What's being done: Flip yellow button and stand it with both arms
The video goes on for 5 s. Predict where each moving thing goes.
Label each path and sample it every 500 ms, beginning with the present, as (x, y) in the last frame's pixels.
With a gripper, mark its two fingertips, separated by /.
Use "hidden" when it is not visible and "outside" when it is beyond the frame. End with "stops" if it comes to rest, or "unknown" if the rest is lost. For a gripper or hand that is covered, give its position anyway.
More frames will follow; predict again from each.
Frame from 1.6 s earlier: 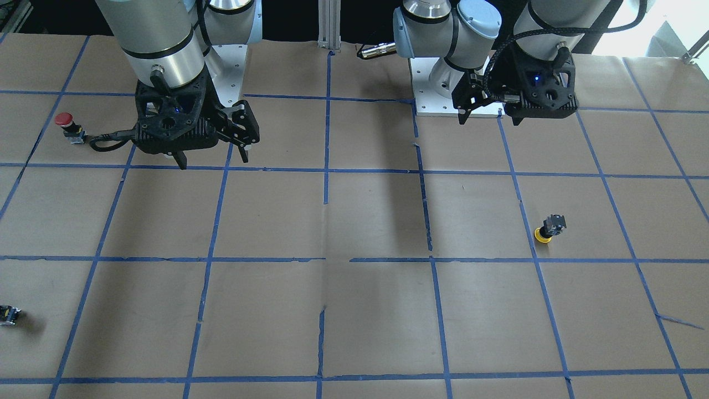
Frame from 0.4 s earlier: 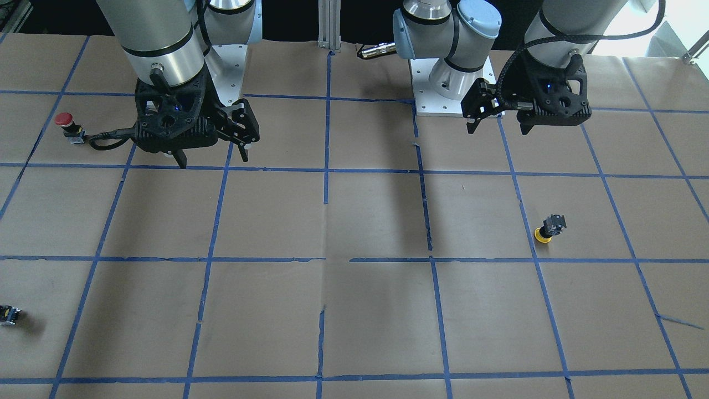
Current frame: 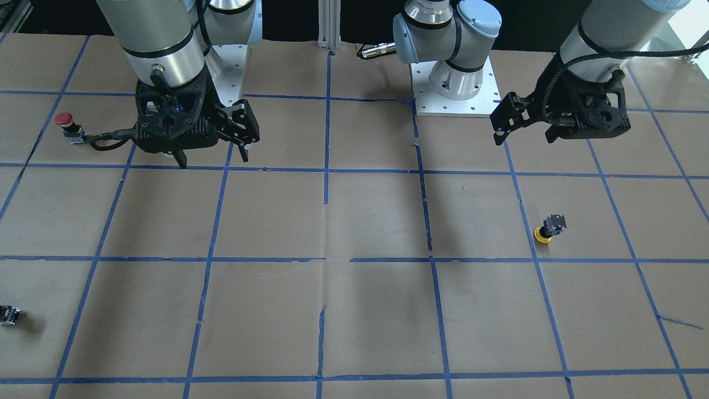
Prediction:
yellow push button: (551, 228) (551, 228) (551, 228) (551, 228) (551, 228) (551, 228) (545, 225) (526, 207) (499, 186) (438, 163) (375, 154)
robot's left gripper: (545, 140)/(498, 142) (598, 169)/(553, 167) (603, 202)/(561, 194) (585, 215)/(547, 207) (575, 214)/(539, 207) (569, 216)/(537, 209) (558, 217)/(545, 214) (556, 210)/(543, 209) (505, 168)/(495, 168) (445, 146)/(439, 146) (378, 133)/(374, 134)
robot's right gripper: (245, 158)/(189, 164) (244, 157)/(189, 164) (244, 157)/(189, 163) (245, 157)/(189, 164) (245, 157)/(189, 164) (245, 157)/(189, 164) (245, 157)/(189, 164) (245, 157)/(189, 164) (245, 158)/(190, 164) (236, 164)/(182, 171) (192, 161)/(150, 165)

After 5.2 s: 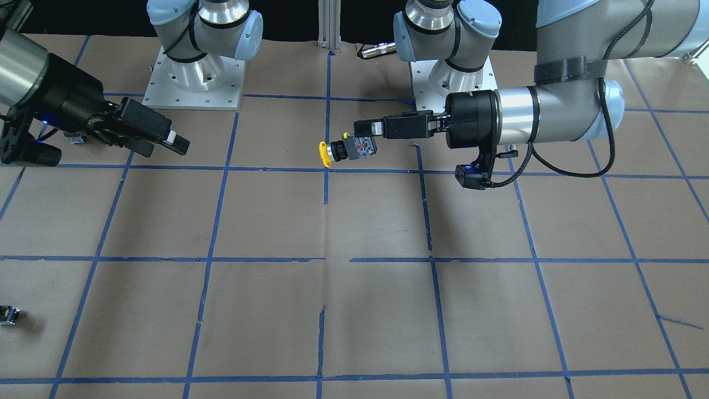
yellow push button: (348, 150) (319, 140) (290, 130) (278, 122) (274, 115) (271, 111) (270, 110) (271, 109) (271, 108) (267, 109) (260, 112)
robot's left gripper: (356, 128)/(354, 129) (316, 118)/(316, 120) (295, 109)/(295, 111) (282, 96)/(281, 98) (281, 91)/(280, 92) (281, 89)/(280, 91) (280, 89)/(279, 90) (280, 88)/(279, 90) (280, 87)/(279, 88) stops
robot's right gripper: (188, 148)/(156, 151) (214, 107)/(199, 113) (255, 87)/(240, 97) (266, 99)/(252, 113) (260, 106)/(249, 120) (244, 113)/(237, 125) (238, 116)/(236, 127) (248, 117)/(247, 126) (263, 110)/(261, 117) stops

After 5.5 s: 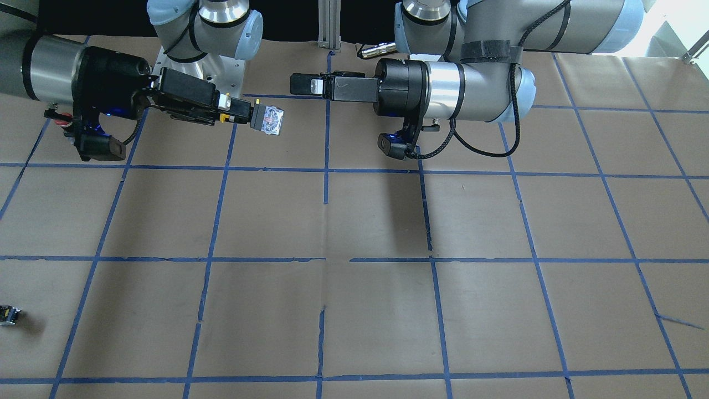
yellow push button: (253, 115) (200, 153) (158, 180) (116, 207) (75, 209) (46, 206) (37, 203) stops
robot's left gripper: (293, 81)/(290, 85) (350, 115)/(333, 117) (449, 153)/(415, 162) (516, 129)/(471, 136) (524, 114)/(476, 120) (517, 114)/(471, 119) (515, 115)/(469, 121) (508, 118)/(463, 122) stops
robot's right gripper: (250, 111)/(248, 117) (201, 151)/(191, 156) (158, 186)/(140, 190) (129, 208)/(109, 211) (88, 211)/(71, 208) (44, 209)/(34, 200) (37, 209)/(34, 198) stops

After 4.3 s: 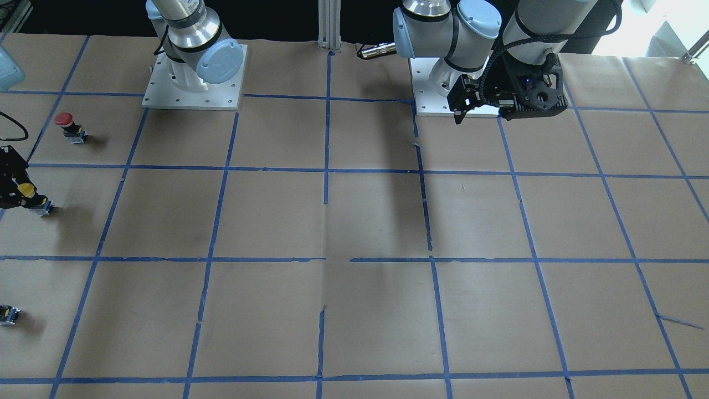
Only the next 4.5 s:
robot's right gripper: (34, 208)/(36, 194) (35, 208)/(37, 195) (30, 210)/(33, 193) outside/(5, 185) outside outside (108, 158)/(66, 130) (224, 140)/(171, 125) (230, 141)/(171, 145) (210, 143)/(150, 149)

